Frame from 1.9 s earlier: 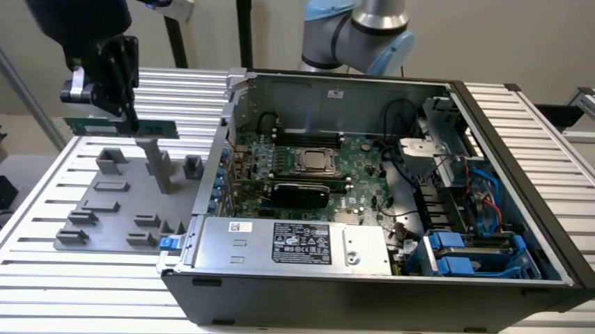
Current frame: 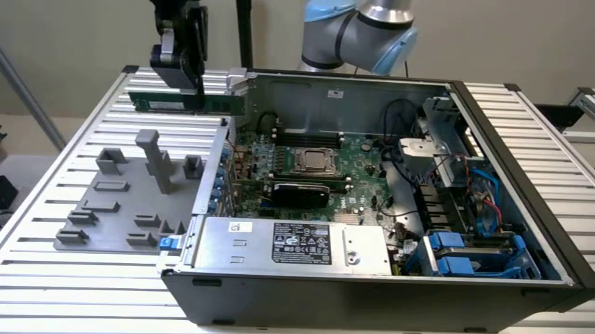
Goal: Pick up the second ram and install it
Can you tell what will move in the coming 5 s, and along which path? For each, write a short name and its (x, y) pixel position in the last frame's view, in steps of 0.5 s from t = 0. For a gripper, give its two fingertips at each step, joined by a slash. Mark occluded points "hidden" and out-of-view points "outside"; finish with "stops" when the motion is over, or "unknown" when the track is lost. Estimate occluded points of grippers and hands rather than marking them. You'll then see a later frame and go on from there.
green RAM stick: (188, 104) (208, 102) (227, 101) (243, 100) (256, 100) (267, 98) (279, 97) (292, 98) (306, 102) (316, 107) (318, 111)
gripper: (195, 105)/(195, 105) (215, 104)/(215, 104) (235, 102)/(235, 102) (253, 101)/(253, 101) (266, 101)/(266, 101) (276, 100)/(276, 100) (285, 99)/(285, 99) (297, 99)/(297, 99) (311, 103)/(311, 103) (323, 108)/(323, 108) (324, 112)/(324, 112)

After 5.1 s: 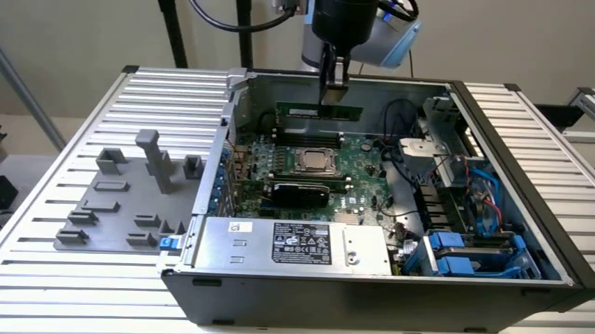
green RAM stick: (319, 112) (319, 113) (319, 113) (319, 113) (319, 114) (318, 116) (318, 119) (317, 123) (317, 127) (316, 131) (316, 136)
gripper: (323, 113)/(323, 113) (323, 114)/(323, 114) (323, 114)/(323, 114) (323, 114)/(323, 114) (323, 114)/(323, 114) (323, 116)/(323, 116) (322, 121)/(322, 121) (322, 125)/(322, 125) (321, 129)/(321, 129) (320, 134)/(320, 134) (320, 139)/(320, 139)

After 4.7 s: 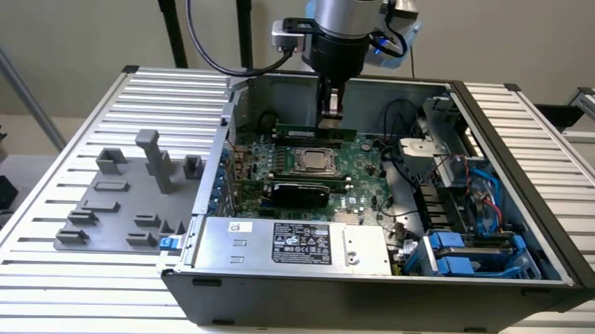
green RAM stick: (316, 133) (315, 139) (315, 144) (315, 148) (315, 153) (315, 157) (314, 161) (314, 165) (313, 168) (312, 171) (311, 173)
gripper: (320, 136)/(320, 136) (320, 141)/(320, 141) (320, 146)/(320, 146) (320, 150)/(320, 150) (320, 154)/(320, 154) (320, 158)/(320, 158) (319, 161)/(319, 161) (318, 165)/(318, 165) (318, 168)/(318, 168) stops

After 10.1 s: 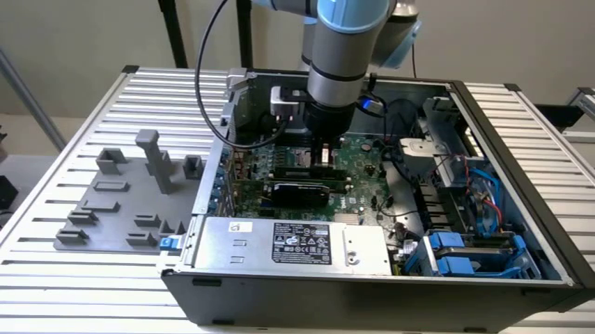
gripper: (314, 175)/(314, 175) (314, 175)/(314, 175) (314, 171)/(315, 178) (314, 153)/(317, 188) (315, 147)/(317, 182) (315, 167)/(315, 167) stops

